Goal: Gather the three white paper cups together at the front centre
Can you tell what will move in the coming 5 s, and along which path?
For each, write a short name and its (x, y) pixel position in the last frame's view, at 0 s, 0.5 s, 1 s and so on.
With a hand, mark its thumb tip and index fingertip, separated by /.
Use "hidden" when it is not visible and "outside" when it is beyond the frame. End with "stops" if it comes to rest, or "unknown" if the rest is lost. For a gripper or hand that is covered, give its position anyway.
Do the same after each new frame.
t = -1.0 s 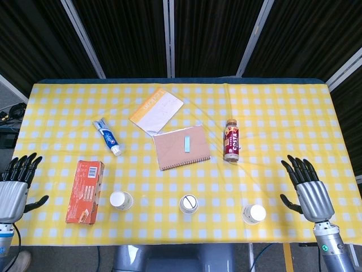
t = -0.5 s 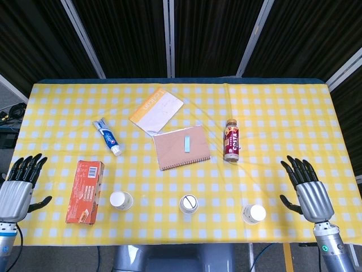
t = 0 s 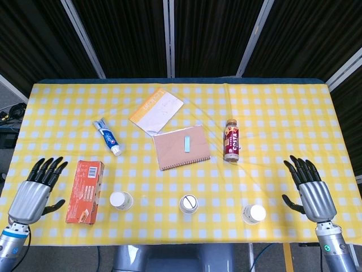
white paper cup: (121, 201) (121, 201) (121, 201) (121, 200) (135, 198) (165, 201) (172, 202) stops
left robot hand: (64, 201)/(67, 162) (96, 212)/(111, 186) (109, 208)/(124, 184) (113, 204)/(124, 187) (125, 202)/(137, 186) (157, 205)/(170, 189) (166, 208)/(182, 190) (139, 202)/(157, 173) (100, 204)/(108, 172) (87, 206)/(92, 174) (86, 205)/(91, 172)
right robot hand: (283, 196)/(284, 161) (284, 194)/(287, 160) (285, 194)/(288, 159) (286, 193)/(290, 159) (287, 193)/(291, 158) (289, 192)/(295, 157) (288, 192)/(292, 157) (287, 192)/(291, 158) (280, 200)/(280, 164) (271, 225)/(259, 191) (262, 223)/(251, 192)

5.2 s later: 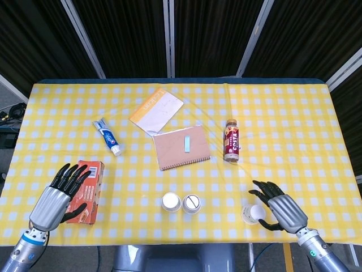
white paper cup: (253, 214) (253, 214) (254, 215) (249, 209) (224, 195) (205, 195) (189, 199) (189, 200) (186, 200) (185, 201) (183, 200)
right robot hand: (259, 220)/(249, 192) (265, 222)/(255, 196) (262, 224)/(253, 203) (257, 217)/(250, 199) (235, 205)/(226, 186) (216, 205)/(206, 186) (199, 207)/(188, 190) (198, 209)/(187, 191) (195, 208)/(185, 191) (195, 209)/(184, 192) (194, 209)/(180, 187)

